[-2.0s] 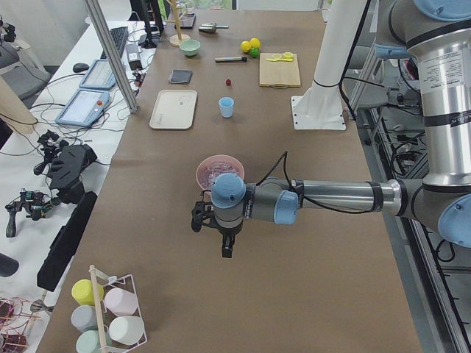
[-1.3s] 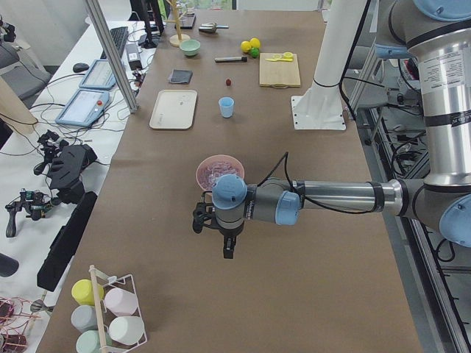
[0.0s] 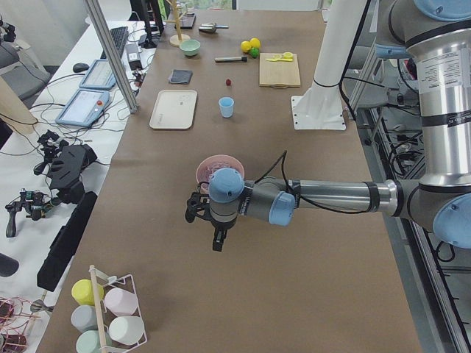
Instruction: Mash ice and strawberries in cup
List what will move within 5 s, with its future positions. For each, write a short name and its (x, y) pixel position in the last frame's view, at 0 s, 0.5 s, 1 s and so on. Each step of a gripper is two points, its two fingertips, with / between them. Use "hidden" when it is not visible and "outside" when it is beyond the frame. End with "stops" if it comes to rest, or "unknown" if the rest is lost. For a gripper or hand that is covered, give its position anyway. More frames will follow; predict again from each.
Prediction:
robot's left gripper: (218, 246)/(225, 221) (201, 241)/(211, 217) (187, 221)/(200, 200) (190, 218)/(201, 197) (197, 199)/(206, 179) (205, 185)/(213, 167) (215, 187)/(220, 170) (220, 190)/(225, 174) stops
robot's right gripper: outside outside outside (231, 2)/outside (231, 6)/(230, 1) stops

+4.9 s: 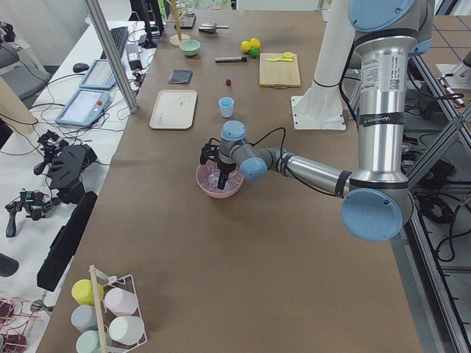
clear ice cube: (221, 186) (221, 186) (221, 184) (218, 173) (214, 158) (213, 142) (220, 122) hidden hidden hidden hidden
robot's left gripper: (221, 189)/(225, 176) (221, 188)/(225, 178) (222, 185)/(224, 180) (222, 181)/(223, 177) (218, 167)/(220, 163) (211, 140)/(212, 136) (217, 120)/(218, 116) (227, 102)/(228, 98) (228, 98)/(228, 95) (228, 101)/(228, 91) (231, 106)/(233, 93)

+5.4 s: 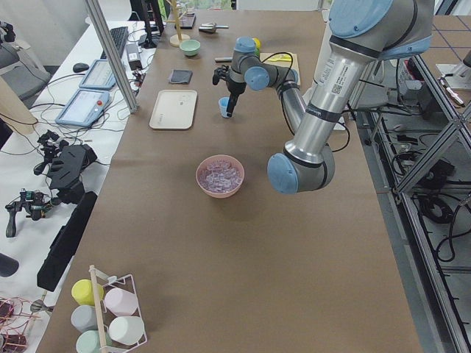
robot's left gripper: (229, 117)/(234, 105) (225, 139)/(234, 127) (217, 159)/(228, 148) (215, 173)/(228, 162) (216, 183)/(229, 173) (217, 186)/(231, 176) (223, 186)/(234, 177) stops

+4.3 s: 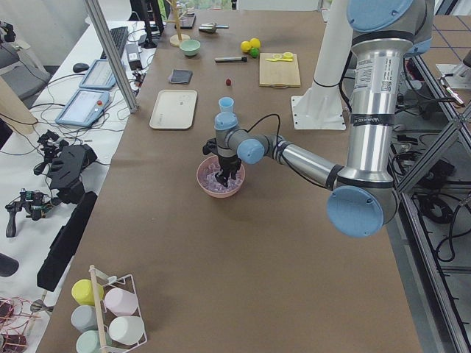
clear ice cube: (229, 183) (229, 183) (229, 183) (229, 183) (229, 183) (226, 178) (222, 170) (218, 148) (215, 129) hidden hidden
robot's left gripper: (226, 187)/(234, 180) (225, 187)/(234, 179) (224, 188)/(234, 179) (224, 188)/(233, 180) (227, 186)/(231, 181) (227, 183)/(231, 179) (221, 172)/(225, 168) (213, 150)/(216, 146) (218, 125)/(219, 121) (227, 107)/(228, 102) (232, 99)/(232, 95)

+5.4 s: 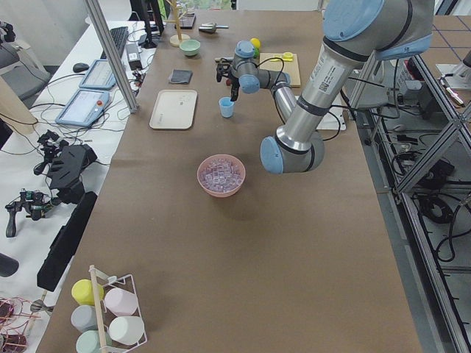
robot's left gripper: (232, 101)/(233, 92) (231, 109)/(234, 95) (223, 127)/(230, 114) (212, 155)/(223, 142) (204, 171)/(219, 160) (205, 176)/(221, 167) (208, 185)/(223, 177) (212, 183)/(225, 175) (212, 182)/(225, 175) (210, 181)/(222, 174) (205, 181)/(217, 174)

